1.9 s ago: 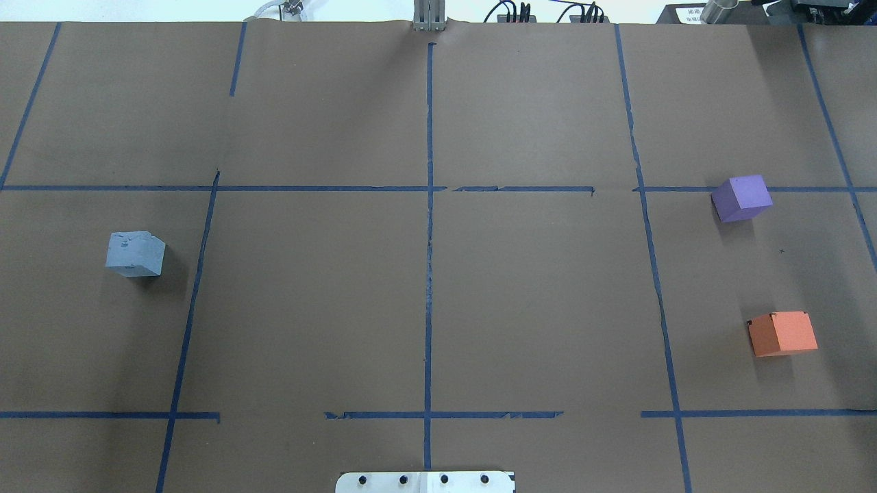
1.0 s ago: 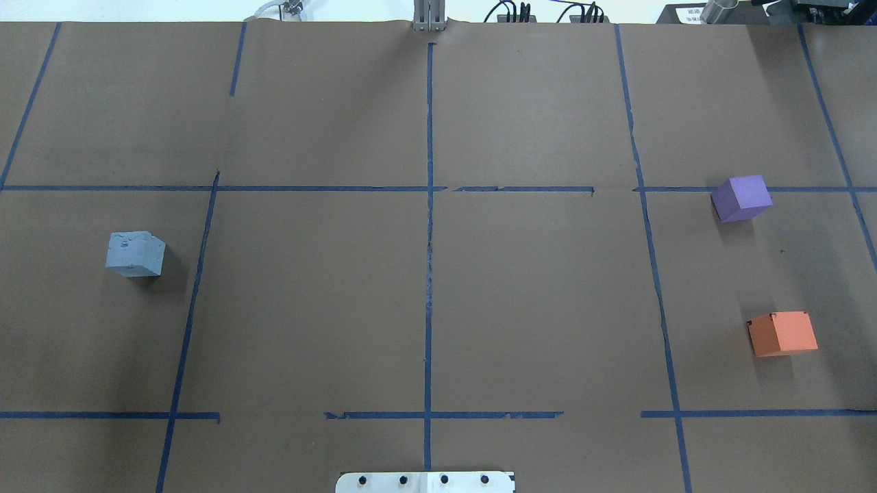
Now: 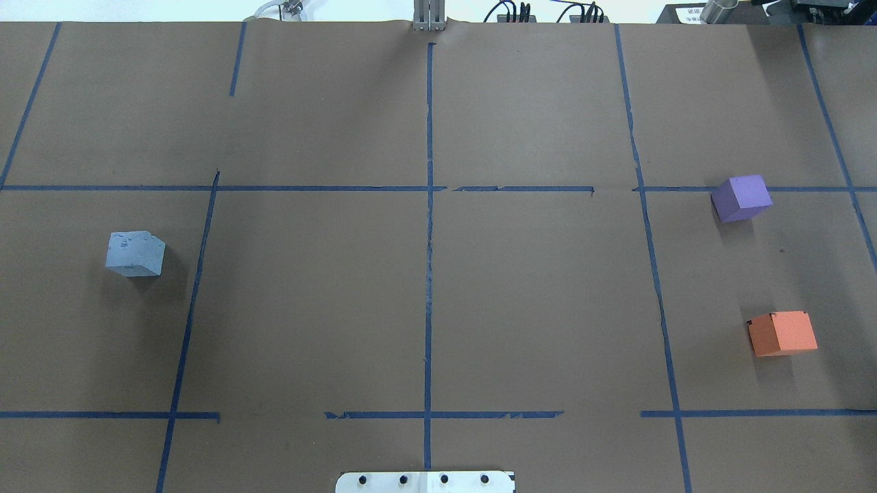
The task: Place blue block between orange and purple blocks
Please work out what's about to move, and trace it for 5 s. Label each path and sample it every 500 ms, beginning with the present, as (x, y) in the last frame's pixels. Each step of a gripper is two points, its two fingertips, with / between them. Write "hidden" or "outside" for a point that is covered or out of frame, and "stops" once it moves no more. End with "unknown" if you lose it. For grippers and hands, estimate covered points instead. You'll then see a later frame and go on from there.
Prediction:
light blue block: (136, 253) (136, 253) (137, 254) (140, 254) (156, 243) (248, 240) (356, 246) (403, 258) (422, 267) stops
robot's left gripper: outside/(38, 190) (83, 224)/(132, 221) (109, 241)/(158, 240) (124, 257)/(163, 258) (131, 253)/(162, 254) (242, 233)/(274, 236) (368, 254)/(400, 254) (406, 268)/(439, 268) (395, 267)/(445, 264) (340, 226)/(396, 228) (160, 171)/(218, 182)

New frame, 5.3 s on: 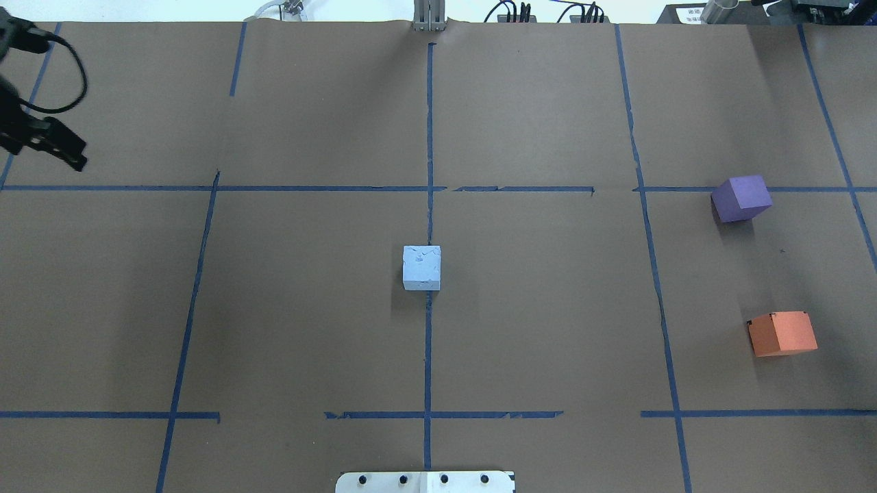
light blue block: (422, 267) (422, 267) (422, 267) (422, 267) (422, 267) (422, 267) (422, 267) (423, 267) (423, 267) (457, 248) (534, 222)
robot's left gripper: (21, 151)/(80, 166) outside outside outside stops
robot's right gripper: outside (751, 182)/(802, 174) (567, 210)/(623, 208) (448, 230)/(505, 234) (401, 232)/(456, 236) (394, 246)/(447, 248) (402, 266)/(453, 266) (408, 272)/(455, 270) (407, 268)/(439, 267) (424, 250)/(457, 250) (524, 216)/(559, 214)

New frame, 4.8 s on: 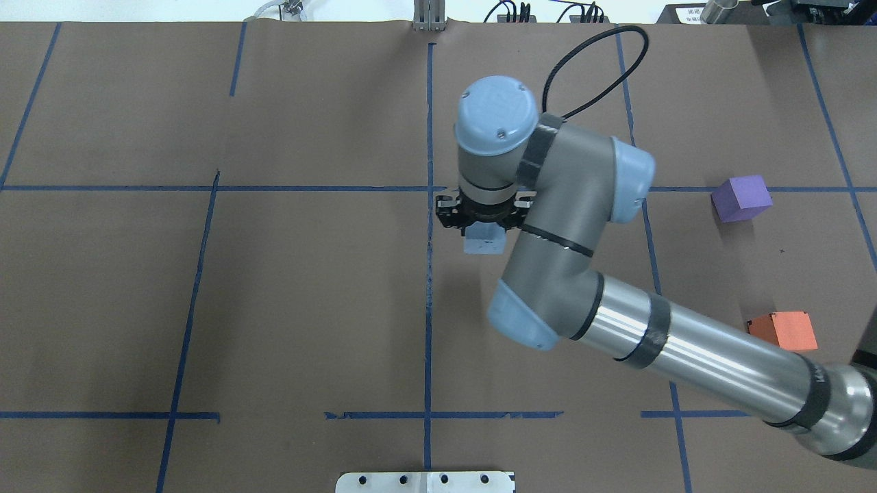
light blue block: (484, 233) (582, 215) (648, 227) (714, 239) (763, 250) (764, 258) stops
robot's right gripper: (463, 232)/(498, 232) (603, 210)/(639, 207) (713, 229)/(746, 225) (742, 249)/(775, 247) (738, 248)/(768, 248) (740, 258)/(770, 258) (734, 264)/(768, 263) (752, 248)/(800, 246) outside outside outside

